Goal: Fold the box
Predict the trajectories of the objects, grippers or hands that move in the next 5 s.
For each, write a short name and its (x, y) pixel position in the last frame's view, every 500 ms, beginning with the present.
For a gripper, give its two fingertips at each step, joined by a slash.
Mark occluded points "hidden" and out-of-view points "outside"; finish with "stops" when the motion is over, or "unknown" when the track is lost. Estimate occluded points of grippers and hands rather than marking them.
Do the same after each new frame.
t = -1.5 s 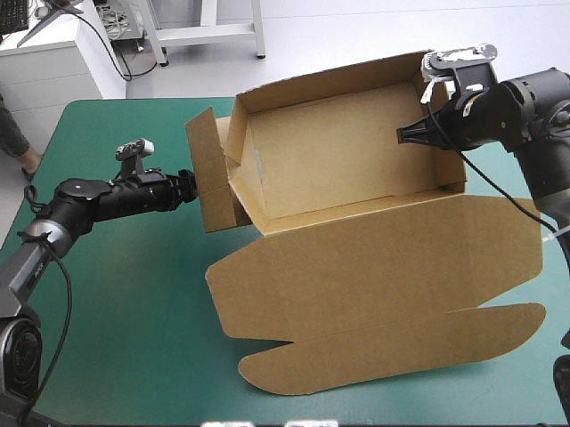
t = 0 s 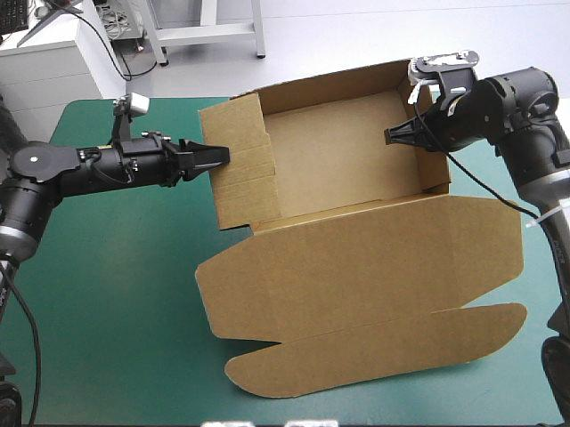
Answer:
brown cardboard box: (353, 235) (329, 249) (297, 254) (290, 277) (293, 279) (296, 281) (297, 282) (301, 281) stops
left gripper: (229, 152)/(229, 159) (233, 171)/(232, 177) (210, 175)/(195, 177) (201, 184)/(192, 185) (210, 192)/(201, 193) (218, 201)/(209, 202) (221, 204)/(212, 205) (222, 215)/(193, 217) (227, 189)/(191, 192) (176, 182)/(129, 184) (115, 187)/(55, 187)
right gripper: (418, 139)/(427, 137) (383, 147)/(392, 145) (357, 154)/(366, 152) (347, 175)/(356, 173) (348, 184)/(357, 182) (349, 194)/(358, 192) (338, 197)/(363, 194) (333, 196)/(364, 190) (335, 178)/(369, 171) (340, 166)/(375, 159) (344, 156)/(381, 149)

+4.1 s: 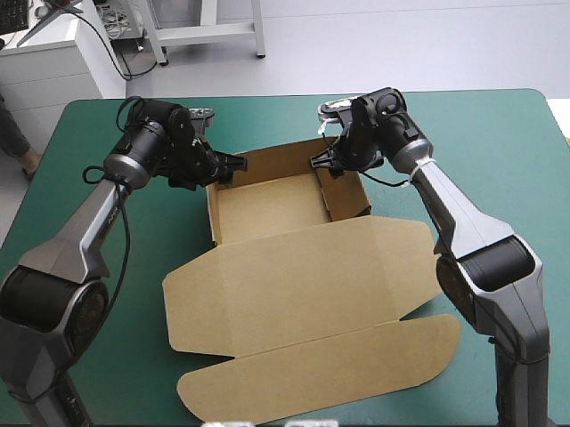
brown cardboard box: (304, 279) (304, 279) (304, 279) (303, 279) (304, 279) (385, 240) (455, 233) (481, 235) stops
left gripper: (228, 184)/(191, 188) (167, 182)/(118, 184) (108, 210)/(44, 212) (102, 302)/(36, 312) (106, 362)/(43, 378) stops
right gripper: (336, 175)/(370, 168) (341, 164)/(376, 157) (343, 158)/(380, 151) (344, 173)/(368, 168) (348, 185)/(358, 181) (453, 161)/(462, 162) (539, 169)/(542, 171) (560, 183)/(568, 190) (565, 156)/(568, 165) (568, 119)/(568, 130) (542, 203)/(568, 210)

